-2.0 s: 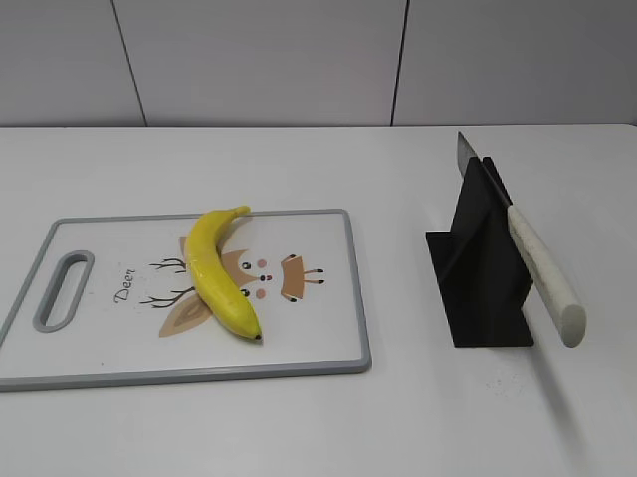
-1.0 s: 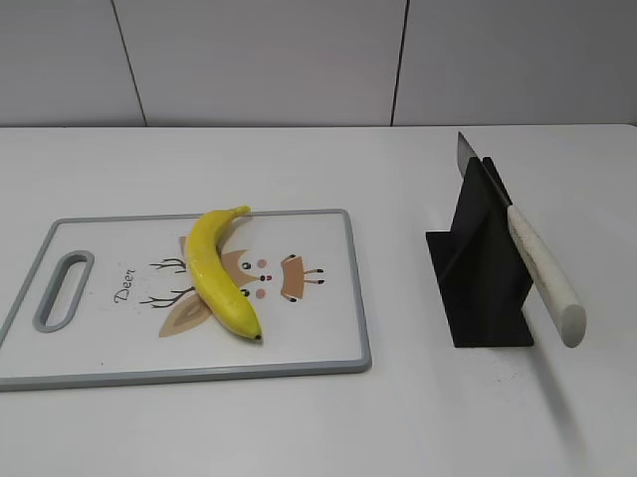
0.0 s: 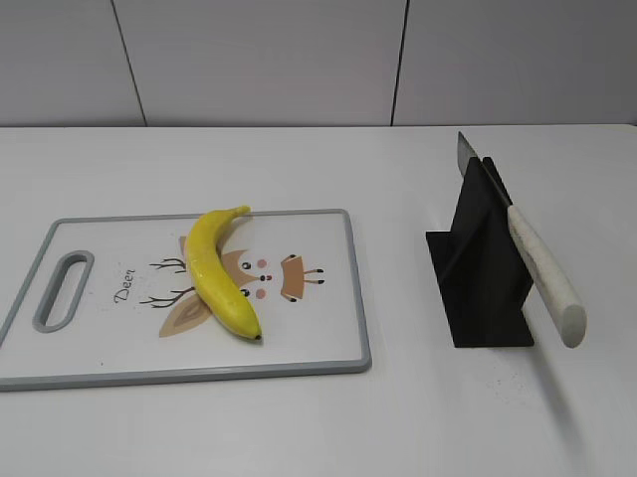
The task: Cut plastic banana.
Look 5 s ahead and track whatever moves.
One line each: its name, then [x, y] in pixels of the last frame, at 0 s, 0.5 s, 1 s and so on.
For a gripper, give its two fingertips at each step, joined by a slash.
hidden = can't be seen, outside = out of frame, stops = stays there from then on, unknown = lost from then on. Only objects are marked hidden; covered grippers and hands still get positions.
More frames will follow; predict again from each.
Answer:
white-handled knife: [516, 233] [516, 233] [516, 233] [516, 233] [516, 233] [516, 233] [518, 233] [526, 210] [521, 170] [498, 131] [372, 89]
robot's right gripper: outside outside [593, 267]/outside [514, 279]/[584, 264] [508, 296]/[564, 283] [505, 295]/[551, 286] [519, 295]/[543, 291] [523, 282]/[547, 278] [527, 200]/[550, 196] [511, 149]/[528, 140] [420, 111]/[425, 93]

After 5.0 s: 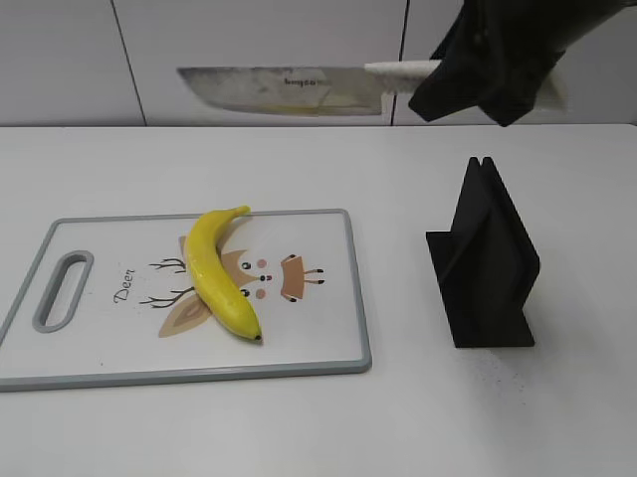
white-handled knife: [372, 89] [295, 148] [243, 147] [232, 162] [228, 166] [236, 183] [252, 208] [264, 238] [269, 241] [271, 229] [273, 217]
yellow plastic banana: [215, 272] [215, 272] [215, 272] [215, 272] [215, 272] [215, 272] [215, 272] [218, 270] [222, 266] [227, 261] [232, 257]
robot's left gripper: outside outside [43, 77]/[50, 127] [136, 162]/[131, 201] [137, 179]/[136, 190] [143, 197]/[143, 197] [162, 226]/[162, 226] [177, 262]/[177, 262] [183, 279]/[183, 280] [182, 272]/[182, 273] [179, 240]/[181, 273]
robot's right gripper: [420, 111]/[425, 93] [354, 158]/[354, 142] [308, 151]/[306, 137] [298, 170]/[296, 157] [290, 175]/[289, 162] [295, 182]/[294, 170] [315, 212]/[314, 201] [324, 257]/[323, 247] [327, 265]/[326, 254] [325, 260]/[325, 249] [324, 236]/[323, 226]

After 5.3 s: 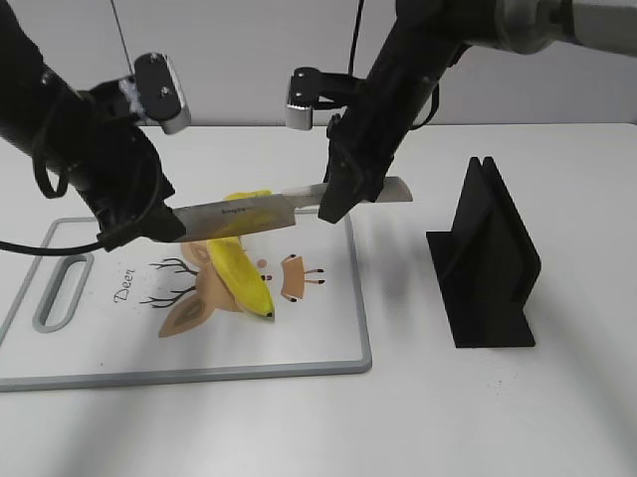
white-handled knife: [274, 210] [278, 145] [311, 71] [388, 14] [453, 41] [499, 106] [545, 171] [553, 182] [545, 196] [535, 211] [525, 224]
robot's left gripper: [173, 189]/[180, 237] [147, 123]/[160, 180] [9, 35]/[62, 77] outside outside outside stops
robot's right gripper: [328, 216]/[328, 206] [325, 164]/[326, 153] [352, 99]/[359, 90] [402, 16]/[418, 13] [498, 34]/[519, 32] [549, 135]/[573, 135] [557, 203]/[581, 204] [556, 211]/[580, 212] [544, 219]/[567, 220] [521, 253]/[542, 253] [486, 250]/[557, 250]

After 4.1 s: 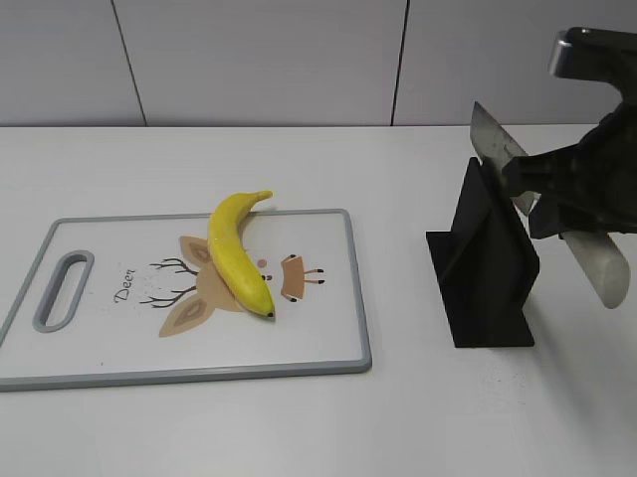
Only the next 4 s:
white-handled knife: [543, 199] [533, 213] [523, 227] [517, 235] stops
robot's right gripper: [538, 225]/[561, 226] [519, 253]/[541, 253] [485, 251]/[557, 250] [551, 244]/[628, 229] outside outside outside stops

